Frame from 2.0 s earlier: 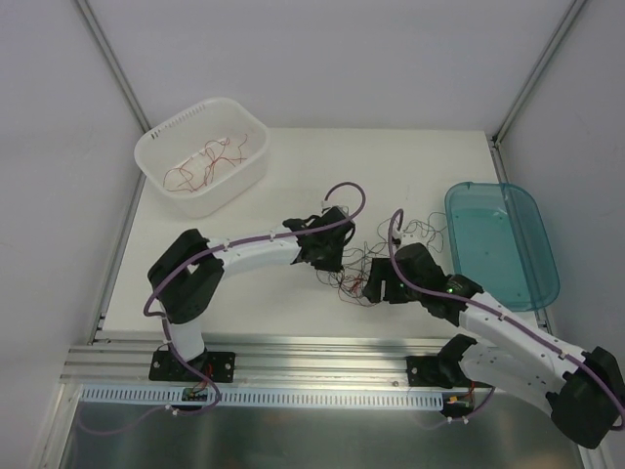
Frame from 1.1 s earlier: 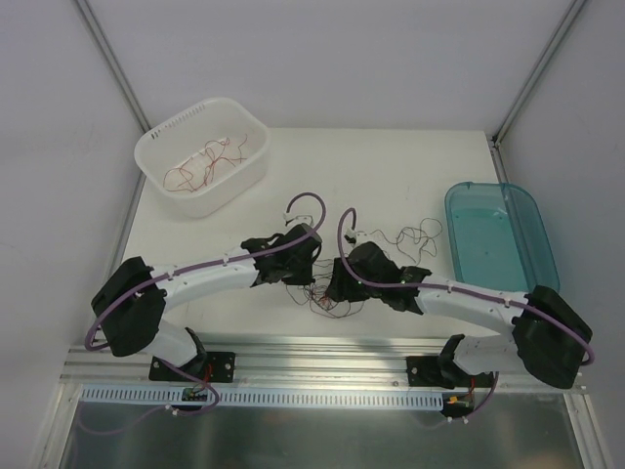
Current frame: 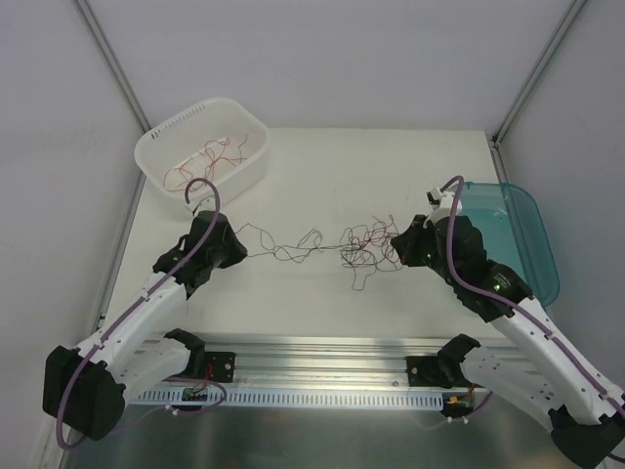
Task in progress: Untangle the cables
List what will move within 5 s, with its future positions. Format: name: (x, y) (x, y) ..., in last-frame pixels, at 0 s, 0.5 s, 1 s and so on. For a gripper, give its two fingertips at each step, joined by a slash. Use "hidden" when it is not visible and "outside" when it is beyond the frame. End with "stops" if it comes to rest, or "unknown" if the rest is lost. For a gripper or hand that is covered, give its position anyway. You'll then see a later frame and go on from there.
thin red cable: (377, 244) (361, 295) (356, 296) (357, 296) (357, 296) (357, 296) (357, 278) (373, 259) (393, 235) (372, 227) (350, 243)
thin black cable: (362, 252) (354, 284) (354, 285) (353, 285) (353, 285) (353, 285) (353, 277) (363, 274) (362, 280) (348, 288) (343, 289)
thin black cable: (373, 244) (375, 252) (375, 252) (379, 251) (383, 251) (387, 250) (369, 256) (377, 264) (383, 269) (378, 269) (377, 269)
thin black cable: (294, 246) (293, 280) (298, 281) (298, 283) (298, 285) (298, 287) (292, 286) (277, 281) (254, 272) (245, 270) (244, 271)
robot's left gripper: (245, 249)/(246, 249) (240, 272)/(251, 268) (282, 276)/(311, 280) (307, 290)/(332, 294) (312, 292)/(336, 294) (318, 293)/(335, 294) (324, 290)/(325, 290) (298, 273)/(298, 273) (264, 259)/(265, 259) (249, 251)/(251, 249) (243, 239)/(269, 232)
robot's right gripper: (393, 240)/(393, 240) (368, 285)/(369, 285) (374, 275)/(384, 275) (356, 280)/(362, 279) (358, 287)/(364, 286) (360, 292)/(365, 292) (366, 284)/(366, 284) (407, 237)/(407, 237) (427, 215)/(427, 215) (411, 192)/(411, 192) (354, 221)/(354, 221)

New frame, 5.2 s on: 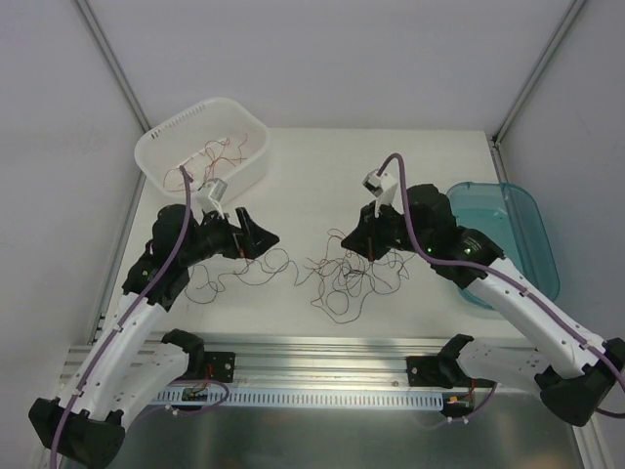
thin red cable: (344, 256) (334, 275) (331, 280) (328, 254) (283, 174) (216, 136) (202, 169) stops
robot's left gripper: (254, 234)/(278, 237) (294, 251)/(311, 278) (316, 276)/(317, 278) (310, 242)/(311, 243) (248, 142)/(249, 142) (174, 98)/(175, 98) (158, 143)/(190, 131) (203, 199)/(236, 192) (232, 261)/(263, 260) (221, 266)/(254, 264) (222, 268)/(254, 267)
robot's right gripper: (343, 242)/(343, 242) (326, 275)/(326, 275) (323, 282)/(323, 282) (348, 287)/(362, 258) (374, 289)/(398, 264) (374, 297)/(399, 275) (365, 301)/(390, 281) (352, 295)/(380, 282) (348, 282)/(372, 276) (299, 266)/(318, 259) (277, 257)/(291, 252)

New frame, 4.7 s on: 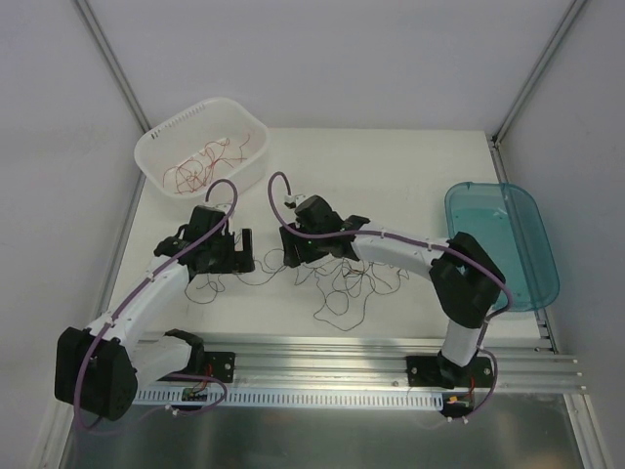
thin black cable: (343, 291) (343, 291) (344, 286) (339, 275) (334, 277) (329, 278) (324, 278) (309, 274) (308, 273) (314, 273) (317, 274)
thin black cable: (377, 269) (377, 269) (377, 268) (375, 263) (372, 264) (369, 266) (366, 265) (350, 264) (346, 263) (344, 265) (338, 273)
thin black cable: (244, 271) (251, 265) (291, 234) (341, 210) (331, 225) (322, 240) (315, 231) (305, 231) (307, 234) (303, 258) (304, 272)
robot's left gripper: (221, 267)/(254, 266) (222, 269)/(254, 267) (224, 269)/(255, 268) (236, 264)/(266, 263) (283, 235)/(306, 253) (309, 233)/(316, 239) (270, 242)/(271, 242) (243, 252)/(243, 252) (243, 243)/(243, 243) (263, 254)/(263, 254) (290, 264)/(291, 264)
robot's right gripper: (286, 262)/(302, 256) (281, 252)/(282, 252) (306, 173)/(306, 173) (335, 163)/(335, 163) (328, 192)/(328, 192) (323, 202)/(323, 202) (387, 179)/(387, 179) (429, 176)/(429, 176) (456, 170)/(456, 170) (385, 227)/(398, 225) (326, 246)/(340, 233)

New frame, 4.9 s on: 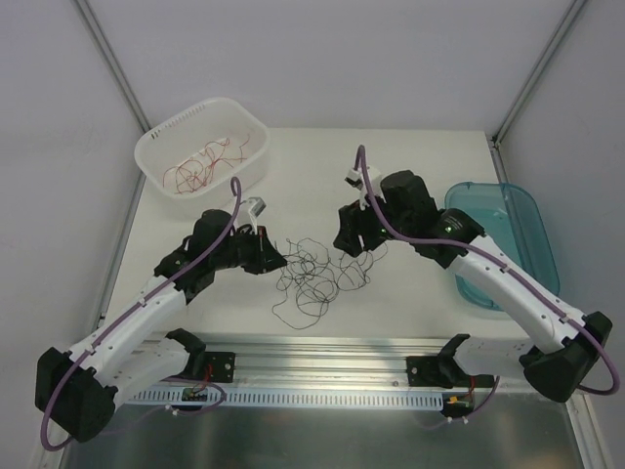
thin black cable: (316, 274) (318, 275) (319, 274) (329, 263) (368, 224) (439, 197) (482, 211) (539, 223) (584, 213) (456, 192) (481, 202)
thin black cable: (338, 272) (337, 276) (337, 276) (336, 280) (344, 281) (327, 274) stops
thin black cable: (304, 269) (304, 277) (303, 277) (299, 276) (286, 266) (269, 251) (259, 257) (248, 257) (231, 262) (237, 267) (237, 267)
robot's left gripper: (286, 260)/(287, 260) (291, 266)/(292, 267) (290, 267)/(291, 267) (264, 256)/(265, 256) (238, 253)/(239, 253) (206, 249)/(206, 249) (192, 258)/(193, 258) (179, 273)/(180, 273) (180, 271)/(182, 269) (184, 254)/(205, 235) (211, 244)/(241, 243)
robot's right gripper: (336, 243)/(352, 231) (317, 256)/(327, 245) (303, 265)/(310, 256) (334, 244)/(334, 244) (400, 205)/(400, 205) (483, 183)/(483, 183) (539, 187)/(539, 187) (612, 207)/(612, 207) (617, 211)/(617, 211) (474, 180)/(474, 180) (497, 179)/(497, 179)

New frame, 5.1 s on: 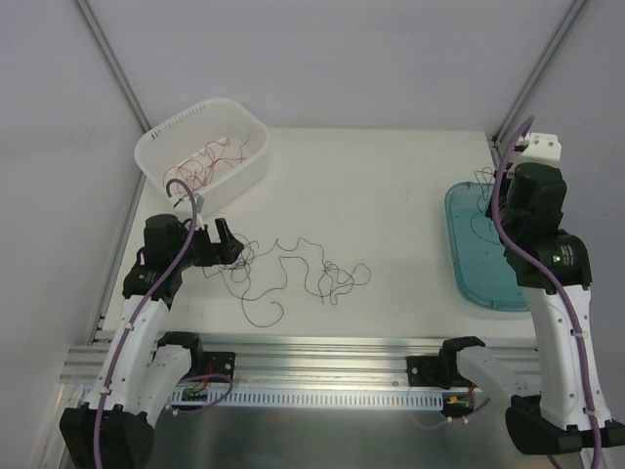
thin black cable: (487, 205) (481, 253) (478, 262) stops
thin black cable: (324, 274) (324, 274) (324, 274) (324, 274) (325, 264) (335, 261) (358, 278) stops
thin black cable: (237, 267) (237, 267) (237, 267) (237, 267) (253, 263) (285, 260) (319, 258) stops
robot's left gripper: (212, 245)/(242, 244) (214, 246)/(244, 246) (223, 250)/(252, 250) (228, 254)/(256, 254) (228, 254)/(256, 254) (240, 259)/(267, 259) (271, 270)/(298, 276) (276, 265)/(306, 268) (272, 273)/(302, 275) (292, 258)/(323, 259) (308, 263)/(337, 266)
robot's right gripper: (505, 192)/(505, 192) (468, 226)/(495, 238) (367, 233)/(394, 232) (320, 277)/(337, 273) (329, 246)/(329, 246) (368, 189)/(368, 189) (360, 193)/(360, 193) (361, 189)/(361, 189) (331, 207)/(353, 197) (388, 248)/(423, 252) (397, 270)/(421, 283)

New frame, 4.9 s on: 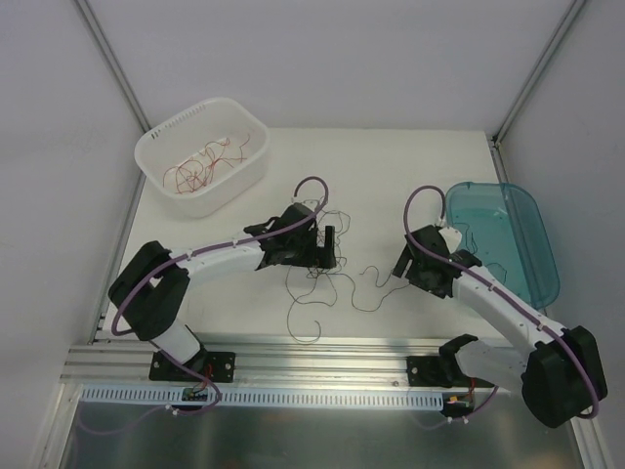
thin black cable: (359, 279) (359, 280) (379, 267) (428, 232) (444, 230) (457, 229) (453, 262) (344, 265) stops
thin black cable: (318, 255) (318, 255) (314, 248) (280, 235) (239, 240) (221, 244) (213, 254) (218, 256) stops
robot's left gripper: (305, 261)/(335, 263) (306, 267)/(330, 269) (307, 262)/(308, 262) (262, 256)/(262, 256) (224, 261)/(230, 258) (204, 264)/(218, 254) (187, 264)/(199, 249) (200, 265)/(217, 249) (212, 266)/(239, 251) (233, 296)/(252, 287) (238, 295)/(245, 291)
robot's right gripper: (401, 273)/(429, 286) (401, 274)/(406, 276) (433, 249)/(433, 249) (523, 190)/(523, 190) (590, 182)/(590, 182) (623, 180)/(623, 180) (594, 189)/(594, 189) (404, 239)/(415, 237) (341, 246)/(367, 239) (288, 256)/(307, 252) (284, 255)/(285, 255)

